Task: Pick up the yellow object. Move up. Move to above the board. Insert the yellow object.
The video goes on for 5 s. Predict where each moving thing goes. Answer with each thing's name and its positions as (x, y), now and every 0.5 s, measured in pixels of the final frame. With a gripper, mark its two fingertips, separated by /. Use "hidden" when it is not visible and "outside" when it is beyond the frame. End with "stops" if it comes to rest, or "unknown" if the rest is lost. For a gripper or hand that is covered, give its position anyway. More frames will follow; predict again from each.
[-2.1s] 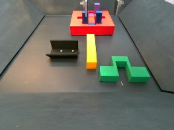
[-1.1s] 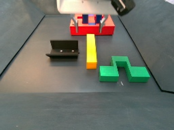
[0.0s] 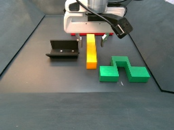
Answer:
yellow rectangular bar: (91, 51) (91, 51) (92, 51) (93, 50) (93, 50) (93, 45) (94, 30) (96, 14) hidden hidden hidden
gripper: (81, 46)/(100, 46) (82, 49)/(100, 49) (87, 50)/(95, 50) (87, 49)/(95, 49) (88, 50)/(96, 49) (87, 48)/(96, 48) (87, 34)/(96, 34) outside outside outside outside

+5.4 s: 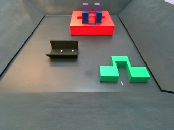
yellow rectangular bar: hidden (93, 1) (93, 4) (94, 5) (95, 5) (93, 5) (92, 7) (92, 10) (92, 12) (91, 15) (91, 16)
gripper: outside outside (89, 3)/(96, 3) (90, 5)/(96, 5) (90, 5)/(97, 5) (88, 5)/(94, 4) (88, 7)/(95, 7) (88, 11)/(94, 11) (87, 15)/(93, 14) stops

